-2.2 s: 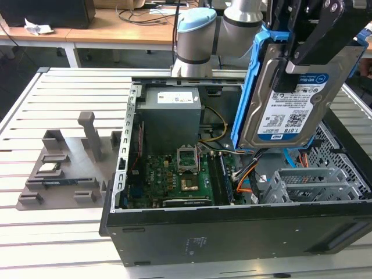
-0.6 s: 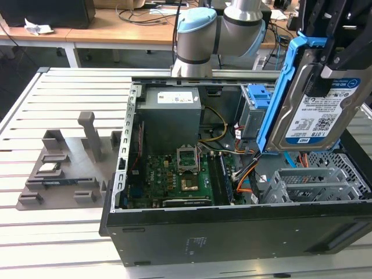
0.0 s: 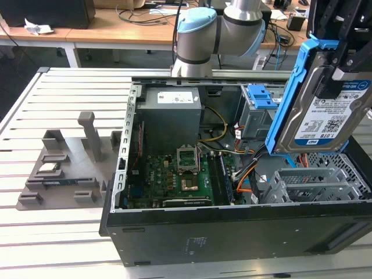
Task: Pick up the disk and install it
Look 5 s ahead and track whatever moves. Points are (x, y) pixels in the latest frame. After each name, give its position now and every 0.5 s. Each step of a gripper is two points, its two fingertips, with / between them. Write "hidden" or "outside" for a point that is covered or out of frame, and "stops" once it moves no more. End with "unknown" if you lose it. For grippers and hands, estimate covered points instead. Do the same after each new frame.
hard disk in blue caddy: (337, 98) (342, 99) (348, 100) (353, 101) (358, 102) (362, 103) (365, 105) (368, 106) (370, 108) (371, 110) (370, 112)
gripper: (307, 85)/(318, 97) (312, 86)/(323, 98) (319, 87)/(330, 100) (323, 88)/(335, 101) (328, 89)/(340, 101) (332, 90)/(345, 102) (337, 91)/(350, 104) (341, 93)/(354, 106) (343, 95)/(356, 107) (344, 96)/(358, 108) (343, 98)/(357, 111)

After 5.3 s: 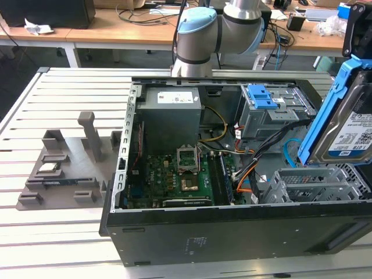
hard disk in blue caddy: (370, 113) (365, 111) (360, 109) (354, 107) (349, 107) (343, 110) (338, 114) (335, 119) (334, 127) (335, 130) (335, 131)
gripper: (342, 100)/(355, 113) (339, 102)/(352, 114) (336, 99)/(348, 111) (333, 97)/(344, 109) (329, 93)/(340, 104) (326, 98)/(336, 109) (321, 103)/(331, 114) (317, 109)/(327, 120) (317, 116)/(327, 128) (318, 119)/(328, 132) (318, 120)/(328, 132)

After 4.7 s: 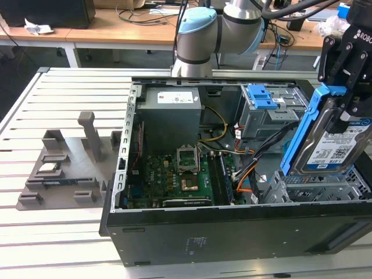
hard disk in blue caddy: (335, 131) (335, 131) (335, 131) (334, 131) (333, 131) (333, 134) (332, 138) (331, 140) (330, 142) (329, 144) (329, 146)
gripper: (318, 120)/(328, 132) (318, 120)/(328, 132) (318, 120)/(328, 132) (318, 120)/(328, 132) (317, 119)/(326, 132) (316, 124)/(326, 136) (316, 127)/(326, 139) (315, 130)/(324, 142) (313, 132)/(322, 145) stops

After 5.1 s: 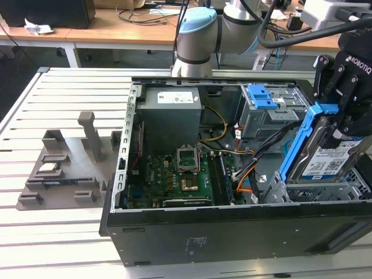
hard disk in blue caddy: (328, 146) (328, 147) (327, 147) (326, 149) (325, 150) (321, 157) (312, 173) (303, 189) stops
gripper: (312, 134)/(321, 147) (312, 135)/(321, 148) (311, 136)/(320, 148) (311, 137)/(319, 149) (309, 138)/(318, 151) (309, 139)/(317, 152) (308, 137)/(319, 154) (309, 140)/(317, 152) (312, 146)/(313, 146) stops

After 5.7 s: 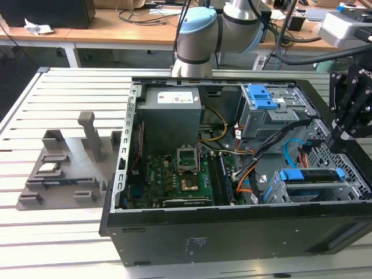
gripper: (328, 147)/(328, 148) (335, 149)/(335, 149) (335, 149)/(335, 149) (335, 149)/(335, 149) (335, 149)/(335, 149) (331, 143)/(340, 155) (323, 140)/(331, 152) (311, 136)/(319, 146) (308, 136)/(315, 146) (306, 139)/(313, 149) (306, 140)/(312, 150)

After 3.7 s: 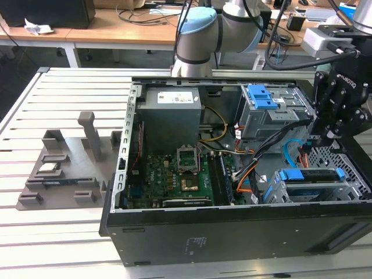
black power connector with orange wires: (306, 149) (306, 149) (306, 149) (307, 149) (307, 148) (307, 149) (313, 157) (320, 164) stops
gripper: (310, 136)/(317, 146) (307, 137)/(314, 147) (306, 140)/(312, 150) (306, 140)/(312, 150) (308, 144)/(310, 147) (308, 145)/(310, 148) (314, 154)/(316, 157) (319, 166)/(321, 169) (318, 168)/(320, 171) stops

